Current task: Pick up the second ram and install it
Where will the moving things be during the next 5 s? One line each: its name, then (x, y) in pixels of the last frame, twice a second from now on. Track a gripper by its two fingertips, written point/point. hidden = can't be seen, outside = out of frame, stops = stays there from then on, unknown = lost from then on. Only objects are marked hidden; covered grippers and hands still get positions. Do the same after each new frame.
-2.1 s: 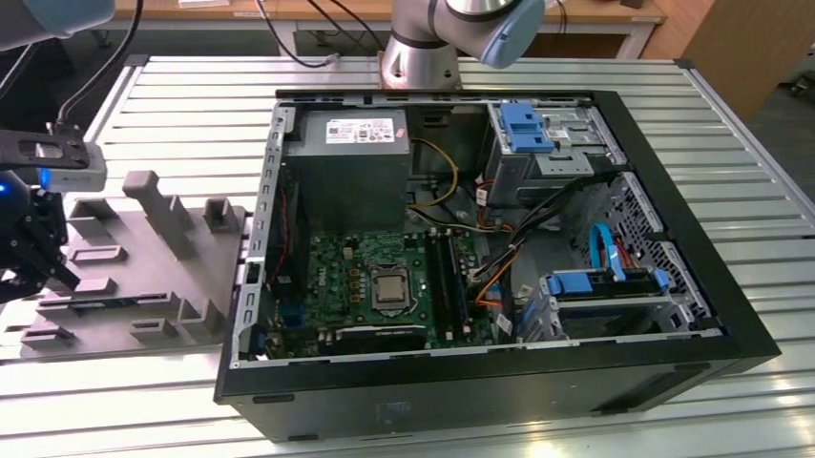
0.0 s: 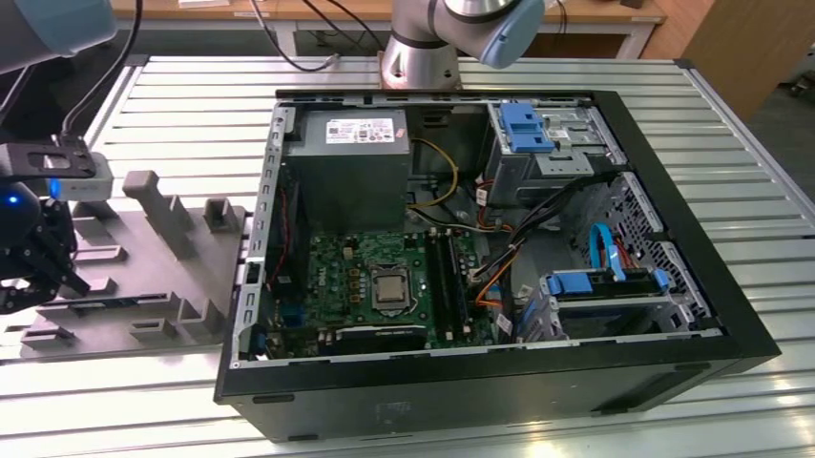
gripper: (84, 298)/(83, 298) (85, 297)/(85, 298) (88, 298)/(88, 298) (90, 299)/(89, 299) (91, 300)/(91, 300) (92, 301)/(91, 301) (93, 299)/(93, 299) (93, 299)/(93, 299) (95, 293)/(91, 305) (97, 288)/(89, 310) (102, 290)/(94, 311)

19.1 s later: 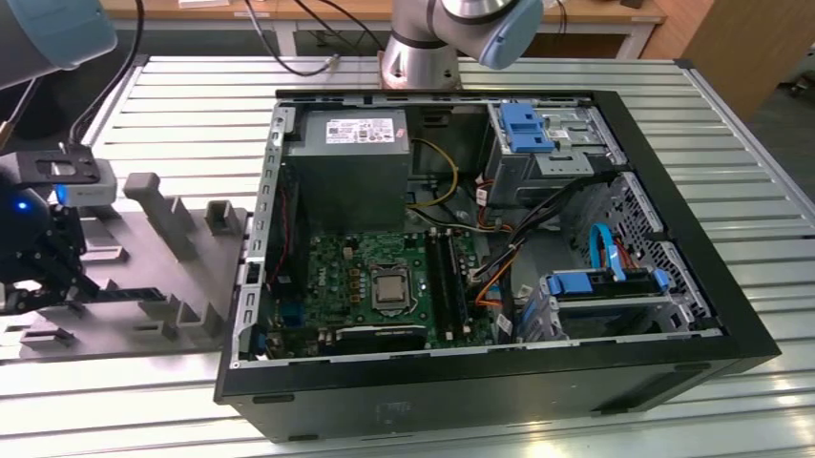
RAM stick: (98, 296) (94, 292) (89, 288) (85, 284) (78, 279) (71, 272) (60, 262) (50, 253) (40, 243) (30, 233) (18, 221)
gripper: (95, 298)/(94, 300) (90, 295)/(90, 296) (86, 291)/(85, 293) (80, 286)/(79, 288) (74, 281)/(73, 283) (66, 274)/(65, 276) (56, 266)/(55, 268) (45, 257)/(44, 259) (34, 247)/(33, 249) (21, 236)/(19, 238) (7, 224)/(5, 226)

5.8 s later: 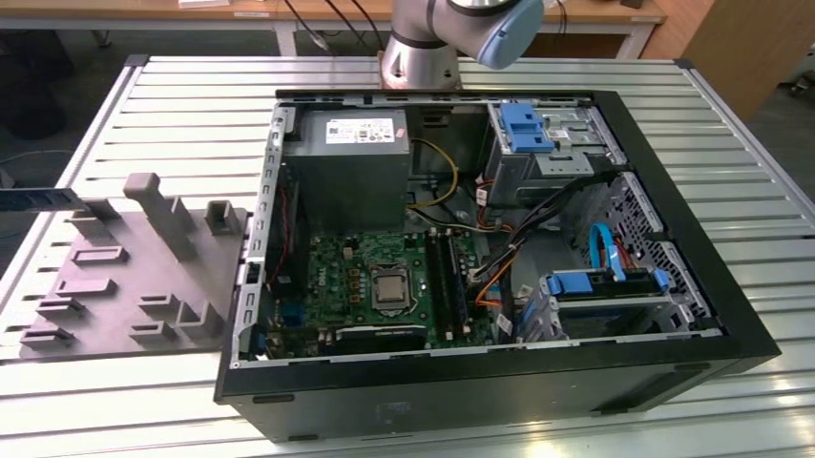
RAM stick: (5, 200) (1, 186) (0, 174) (0, 169) (0, 167) (0, 167) (2, 167) (5, 167) (20, 166) (36, 165) (55, 165)
gripper: outside outside outside outside outside outside outside outside (2, 169)/(0, 171) (21, 169)/(19, 171) (41, 168)/(40, 170)

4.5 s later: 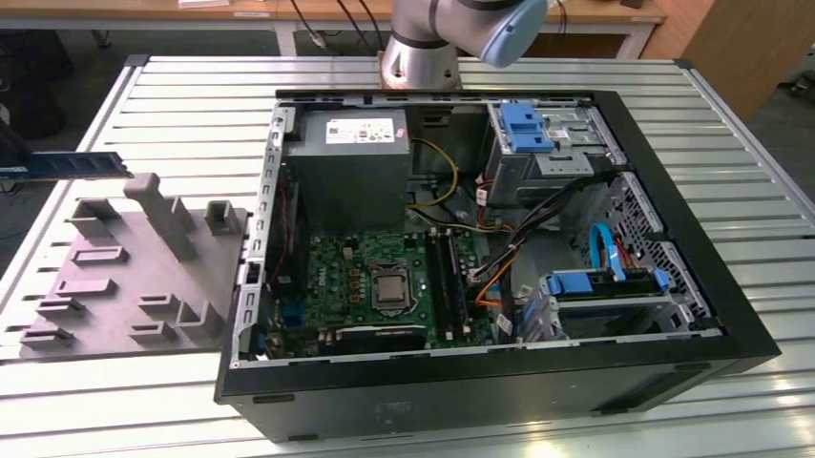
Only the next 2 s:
RAM stick: (36, 165) (55, 165) (74, 165) (93, 164) (112, 164)
gripper: (21, 169)/(19, 171) (41, 168)/(40, 170) (63, 168)/(62, 170) (86, 167)/(85, 169) (106, 167)/(106, 169)

